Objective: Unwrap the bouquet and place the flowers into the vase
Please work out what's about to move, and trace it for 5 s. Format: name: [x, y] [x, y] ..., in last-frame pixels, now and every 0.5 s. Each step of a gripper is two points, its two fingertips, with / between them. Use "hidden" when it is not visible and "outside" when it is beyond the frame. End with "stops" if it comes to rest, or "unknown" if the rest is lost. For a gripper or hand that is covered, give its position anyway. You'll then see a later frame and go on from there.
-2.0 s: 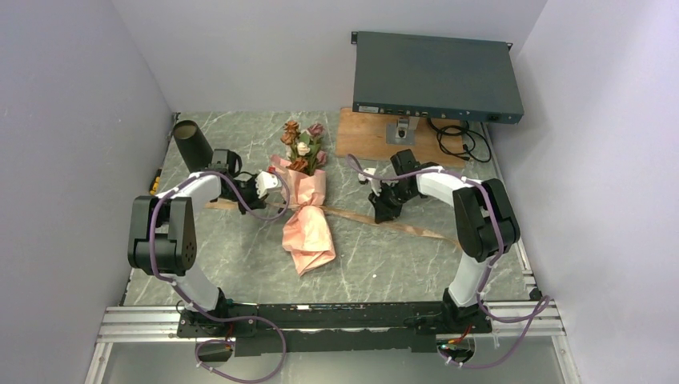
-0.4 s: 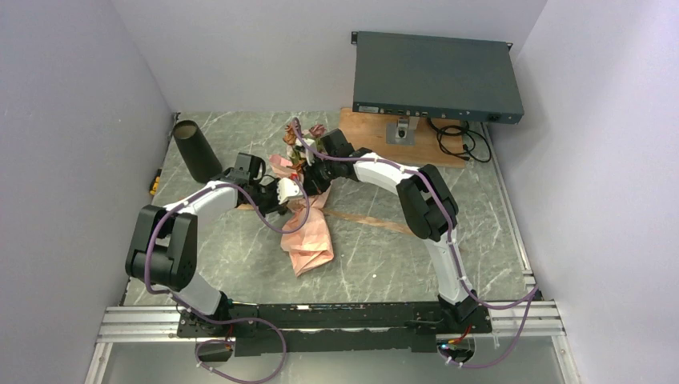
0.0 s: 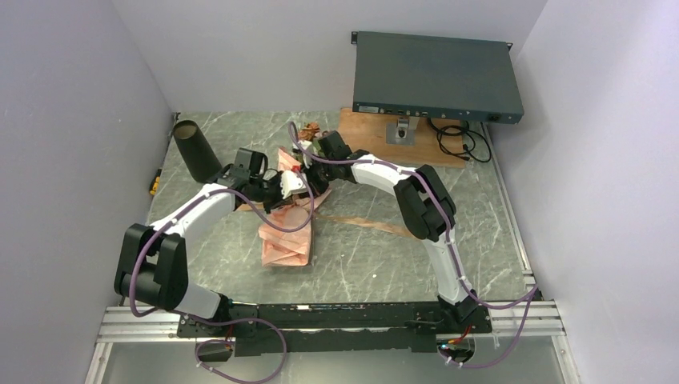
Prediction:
tan ribbon: [331, 219] [333, 220] [325, 223] [314, 222] stops
robot's left gripper: [293, 202]/[293, 202] [301, 201]/[301, 201] [282, 216]/[282, 216] [282, 200]/[282, 216] [293, 204]/[291, 220] [285, 237]/[284, 240] [284, 233]/[279, 244] [299, 217]/[297, 223] [291, 226]/[291, 226] [288, 227]/[286, 229] [278, 196]/[278, 207]
robot's right gripper: [301, 196]/[301, 196] [309, 201]/[309, 201] [312, 205]/[315, 201] [302, 195]/[308, 185] [297, 205]/[301, 201] [299, 207]/[301, 204] stops

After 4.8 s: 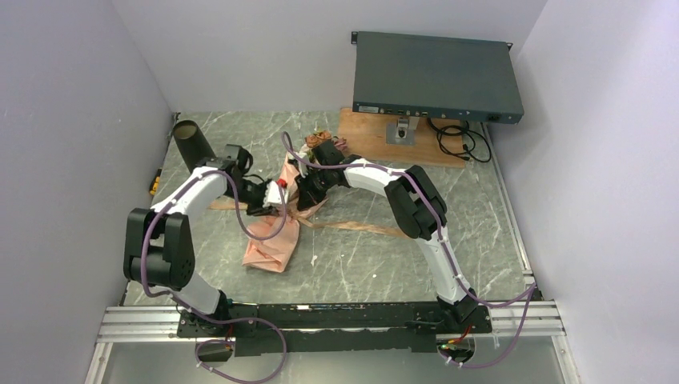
robot's left gripper: [281, 208]/[280, 215] [271, 195]/[271, 210] [273, 198]/[273, 198] [289, 189]/[289, 189] [280, 185]/[280, 185] [261, 193]/[268, 199] [278, 188]/[281, 211] [295, 194]/[293, 221] [296, 198]/[294, 224] stops
robot's right gripper: [300, 209]/[301, 208] [300, 209]/[301, 208] [300, 209]/[301, 208] [301, 206]/[302, 205] [303, 201]/[303, 201] [304, 203]/[305, 202] [303, 207]/[310, 199] [310, 222]/[319, 213] [312, 231]/[317, 220] [319, 224]/[319, 224] [314, 198]/[314, 197]

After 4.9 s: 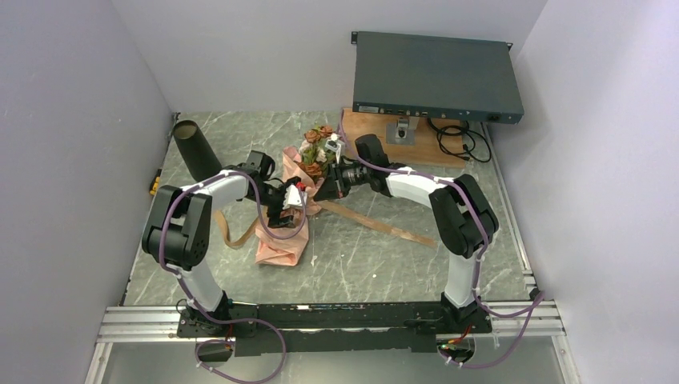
robot's left gripper: [299, 202]/[295, 227] [300, 202]/[295, 226] [299, 201]/[296, 225] [297, 193]/[296, 215] [281, 194]/[281, 209] [283, 198]/[283, 198] [286, 185]/[286, 185] [270, 202]/[270, 202] [277, 202]/[277, 202] [280, 206]/[280, 206] [294, 199]/[294, 199]
robot's right gripper: [314, 198]/[314, 198] [325, 203]/[327, 201] [309, 189]/[312, 187] [309, 202]/[311, 201] [309, 202]/[311, 200] [309, 201]/[311, 199] [307, 198]/[309, 197] [308, 199]/[309, 197] [305, 200]/[309, 196] [291, 182]/[292, 181] [292, 190]/[292, 190]

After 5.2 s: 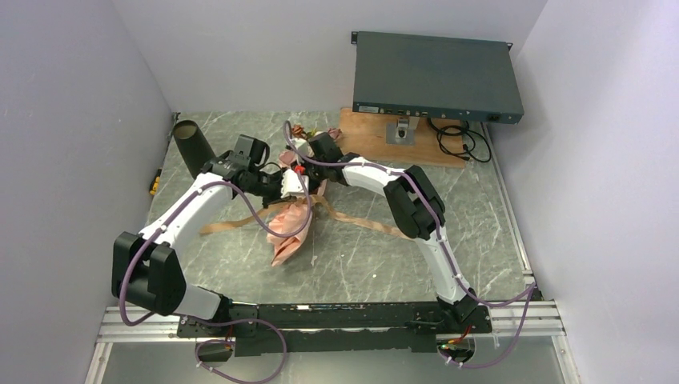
bouquet in pink paper: [300, 194] [302, 197] [304, 200] [306, 202] [307, 203] stops
robot's left gripper: [297, 200]/[297, 200] [278, 215]/[278, 225] [313, 200]/[312, 213] [323, 213]/[323, 213] [301, 201]/[301, 201] [322, 204]/[322, 209] [304, 217]/[304, 228] [301, 223]/[300, 236] [300, 226]/[300, 226] [301, 199]/[301, 199] [285, 202]/[287, 216]
robot's right gripper: [293, 193]/[293, 193] [297, 199]/[297, 198] [297, 200]/[297, 199] [298, 200]/[298, 200] [298, 201]/[298, 200] [299, 202]/[300, 201] [294, 203]/[298, 198] [295, 195]/[298, 192] [303, 205]/[304, 205] stops

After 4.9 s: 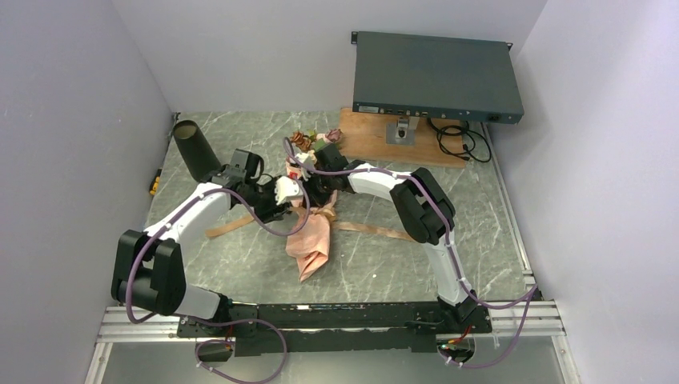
robot's left gripper: [282, 204]/[284, 218] [321, 197]/[321, 206] [330, 196]/[330, 209] [331, 210]/[329, 223] [329, 213]/[329, 213] [318, 212]/[318, 212] [328, 223]/[325, 235] [308, 241]/[304, 249] [286, 227]/[281, 241] [293, 202]/[293, 209] [297, 200]/[296, 213]

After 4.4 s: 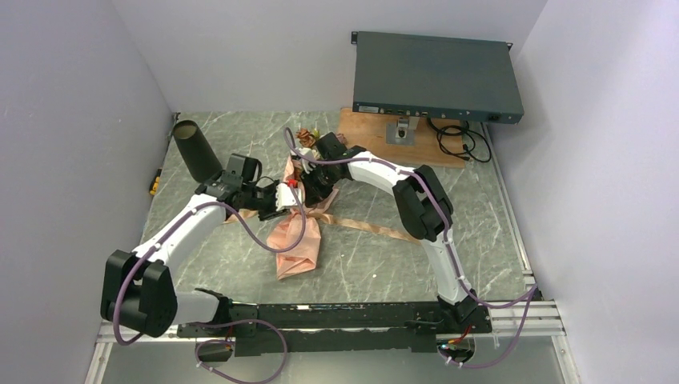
robot's left gripper: [291, 206]/[291, 213] [297, 201]/[296, 213] [298, 203]/[298, 203] [297, 198]/[297, 198] [291, 211]/[291, 211] [283, 214]/[283, 214] [283, 217]/[283, 217] [284, 216]/[284, 216] [292, 194]/[292, 194] [303, 220]/[299, 235] [305, 239]/[305, 242]
robot's right gripper: [306, 206]/[307, 205] [306, 207]/[307, 207] [307, 207]/[307, 207] [306, 207]/[307, 207] [306, 208]/[306, 208] [307, 210]/[308, 210] [293, 199]/[295, 198] [295, 208]/[295, 208] stops

